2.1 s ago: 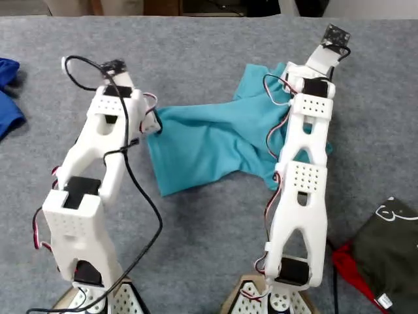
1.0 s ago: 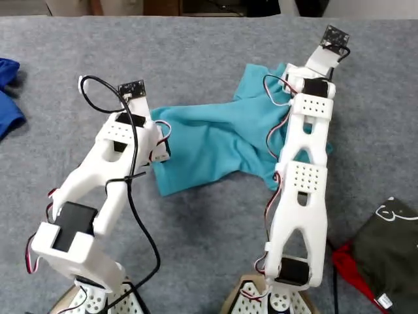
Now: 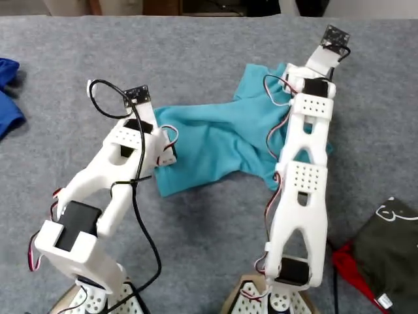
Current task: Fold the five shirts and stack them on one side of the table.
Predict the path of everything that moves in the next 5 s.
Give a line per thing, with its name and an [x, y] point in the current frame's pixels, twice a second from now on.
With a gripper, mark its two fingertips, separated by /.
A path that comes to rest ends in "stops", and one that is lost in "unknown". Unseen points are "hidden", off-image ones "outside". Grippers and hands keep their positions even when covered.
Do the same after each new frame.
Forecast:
teal T-shirt: [242, 135] [240, 135] [238, 134] [236, 133] [235, 134] [235, 134] [235, 134] [235, 134] [237, 132] [240, 124] [234, 124]
left gripper: [162, 148]/[166, 147] [153, 144]/[157, 143] [151, 141]/[155, 139] [144, 135]/[150, 133] [122, 114]/[139, 108] [128, 124]/[144, 117] [138, 138]/[153, 131] [138, 139]/[153, 132] [138, 139]/[153, 132] [132, 139]/[146, 132] [98, 142]/[111, 134]
right gripper: [292, 88]/[297, 90] [292, 88]/[297, 90] [292, 88]/[297, 90] [290, 85]/[298, 88] [293, 61]/[311, 66] [286, 59]/[306, 65] [253, 80]/[270, 83] [267, 82]/[273, 83] [274, 62]/[279, 62] [271, 17]/[277, 17] [278, 10]/[286, 9]

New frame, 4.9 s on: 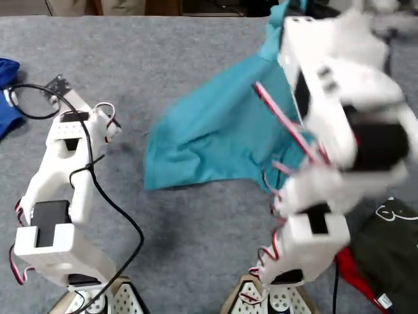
teal T-shirt: [240, 122] [209, 130] [178, 138] [146, 147] [180, 159] [215, 171] [236, 180] [238, 182] stops
left gripper: [104, 141]/[118, 132] [74, 148]/[86, 140] [44, 156]/[55, 147] [13, 164]/[24, 155] [51, 162]/[63, 154] [88, 161]/[103, 153] [113, 162]/[130, 154] [119, 168]/[137, 160] [101, 169]/[117, 159] [67, 167]/[81, 155] [29, 173]/[39, 159]
right gripper: [289, 5]/[296, 5] [235, 29]/[247, 26] [181, 52]/[198, 47] [127, 76]/[149, 69] [220, 84]/[235, 81] [313, 93]/[321, 94] [367, 97]/[373, 102] [363, 94]/[374, 102] [299, 121]/[306, 120] [196, 167]/[192, 149] [157, 182]/[161, 166]

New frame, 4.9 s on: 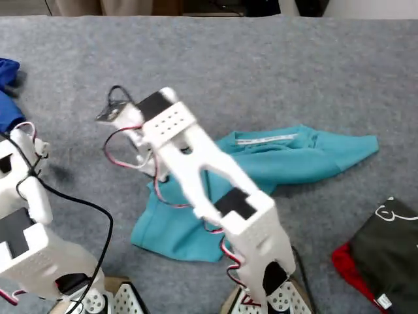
teal T-shirt: [238, 183] [238, 183] [238, 183] [238, 183] [238, 183] [236, 180] [235, 148] [191, 69] [206, 95] [205, 106] [207, 113]
left gripper: [34, 173]/[44, 158] [8, 177]/[17, 164] [8, 177]/[17, 164] [8, 177]/[17, 164] [8, 177]/[17, 164] [8, 177]/[17, 164] [10, 175]/[20, 162] [18, 171]/[29, 157] [30, 167]/[42, 152] [86, 166]/[107, 154] [140, 161]/[165, 155]
right gripper: [162, 181]/[165, 164] [139, 190]/[149, 175] [143, 198]/[153, 184] [150, 196]/[153, 192] [150, 190]/[153, 186] [154, 168]/[157, 165] [178, 71]/[182, 68] [185, 0]/[191, 0] [191, 0]/[197, 0] [201, 29]/[207, 28] [230, 54]/[235, 53]

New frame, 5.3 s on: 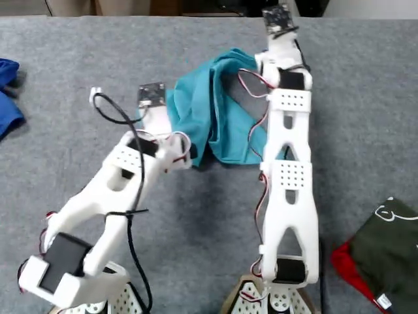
teal T-shirt: [210, 113] [212, 112] [212, 112] [212, 110] [219, 96] [238, 95] [248, 152] [222, 154] [201, 126] [193, 117] [198, 140]
left gripper: [168, 155]/[193, 154] [184, 152]/[206, 153] [197, 147]/[201, 147] [184, 136]/[188, 136] [141, 84]/[146, 83] [100, 56]/[108, 56] [33, 101]/[42, 103] [38, 107]/[46, 107] [69, 83]/[76, 83] [78, 77]/[84, 76] [95, 118]/[100, 117]
right gripper: [265, 65]/[269, 65] [275, 73]/[280, 73] [275, 73]/[280, 73] [276, 73]/[280, 73] [279, 26]/[284, 26] [335, 1]/[345, 1] [394, 57]/[403, 58] [328, 39]/[335, 40] [264, 4]/[271, 4] [251, 8]/[256, 8] [256, 71]/[261, 71]

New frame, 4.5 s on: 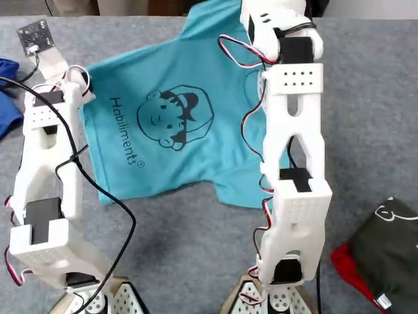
teal T-shirt: [193, 117] [198, 140] [198, 147] [198, 150] [198, 151] stops
left gripper: [78, 77]/[84, 76] [95, 118]/[100, 117] [102, 146]/[107, 146] [106, 172]/[111, 171] [106, 181]/[113, 182] [106, 188]/[115, 190] [106, 194]/[118, 197] [103, 196]/[118, 203] [80, 175]/[99, 177] [84, 172]/[103, 172] [88, 169]/[106, 168]
right gripper: [251, 8]/[256, 8] [256, 71]/[261, 71] [266, 114]/[271, 113] [277, 151]/[282, 150] [282, 161]/[287, 160] [286, 164]/[291, 163] [289, 167]/[295, 166] [283, 174]/[298, 169] [255, 157]/[274, 152] [241, 177]/[258, 168] [228, 196]/[243, 185]

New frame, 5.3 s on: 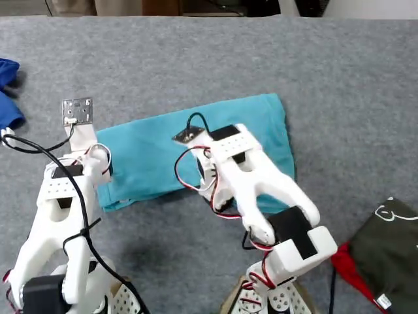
left gripper: [91, 167]/[108, 166] [91, 167]/[108, 165] [91, 166]/[108, 164] [91, 166]/[108, 164] [94, 150]/[111, 146] [97, 140]/[113, 135] [97, 141]/[113, 136] [93, 141]/[109, 136] [83, 141]/[97, 134] [78, 139]/[91, 132] [78, 139]/[91, 132]
right gripper: [220, 208]/[233, 195] [227, 208]/[240, 197] [234, 209]/[247, 199] [240, 209]/[253, 201] [242, 148]/[255, 142] [242, 110]/[253, 106] [240, 107]/[248, 104] [248, 99]/[260, 95] [251, 133]/[265, 127] [238, 183]/[253, 175] [236, 183]/[250, 176]

